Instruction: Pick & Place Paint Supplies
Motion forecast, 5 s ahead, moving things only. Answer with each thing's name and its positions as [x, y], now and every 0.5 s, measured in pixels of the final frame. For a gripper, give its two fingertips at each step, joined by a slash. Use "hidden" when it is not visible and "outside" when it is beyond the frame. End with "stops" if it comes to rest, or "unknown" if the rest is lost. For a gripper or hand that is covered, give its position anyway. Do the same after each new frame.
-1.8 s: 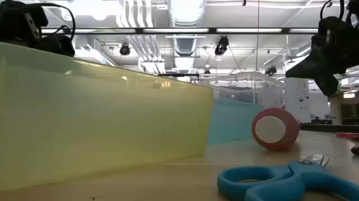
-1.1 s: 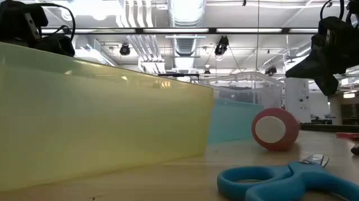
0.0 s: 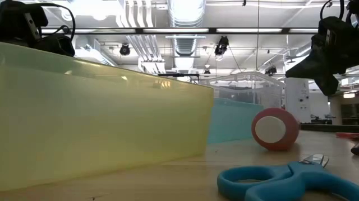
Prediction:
robot's left gripper: [80, 59]/[79, 58] [80, 59]/[79, 58] [80, 59]/[79, 57] [80, 59]/[79, 58] [99, 56]/[99, 55] outside outside outside outside outside outside
robot's right gripper: [286, 75]/[286, 75] [286, 75]/[286, 75] [279, 58]/[279, 59] [278, 50]/[278, 50] [280, 18]/[280, 19] outside outside outside outside outside outside

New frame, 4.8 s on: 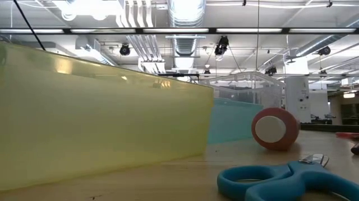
robot's right gripper: outside outside outside outside outside outside outside outside outside outside outside/[245, 3]

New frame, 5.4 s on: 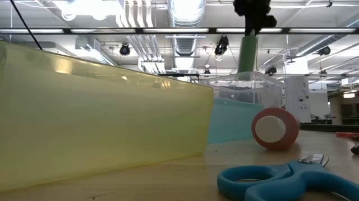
green paint bottle: [247, 56] [250, 80] [246, 94] [244, 100] stops
robot's right gripper: [247, 37]/[249, 40] [246, 69]/[248, 70] [243, 81]/[245, 82] [240, 84]/[243, 85] [241, 88]/[243, 89] [239, 82]/[246, 85] [242, 50]/[251, 59] [265, 2]/[265, 24] outside [306, 33]/[257, 50] [297, 93]/[239, 90]

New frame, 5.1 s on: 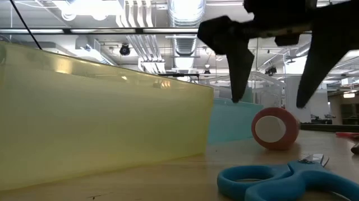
red paint bottle with white cap: [275, 129] [283, 129] [288, 128] [282, 127] [289, 127] [287, 127] [286, 127] [285, 127] [284, 127] [270, 116] [331, 38]
robot's right gripper: [299, 107]/[240, 102] [309, 141]/[262, 133] [299, 147]/[286, 144] [246, 61]/[245, 61] [292, 78]/[291, 78] [314, 77]/[279, 86] [335, 106]/[286, 102] [328, 133]/[282, 125] [308, 145]/[276, 136] [284, 118]/[266, 113] outside

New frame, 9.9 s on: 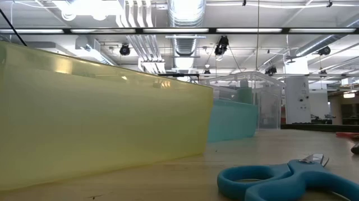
red paint bottle with white cap: hidden hidden hidden [236, 3] [240, 31] [240, 54] [247, 66] [254, 79] [261, 91] [265, 97] [268, 102]
robot's right gripper: outside outside outside outside [234, 10]/[237, 13] [236, 32]/[239, 35] [239, 47]/[242, 49] [247, 59]/[250, 61] [252, 69]/[256, 71] [254, 77]/[257, 78] [256, 82]/[260, 83]

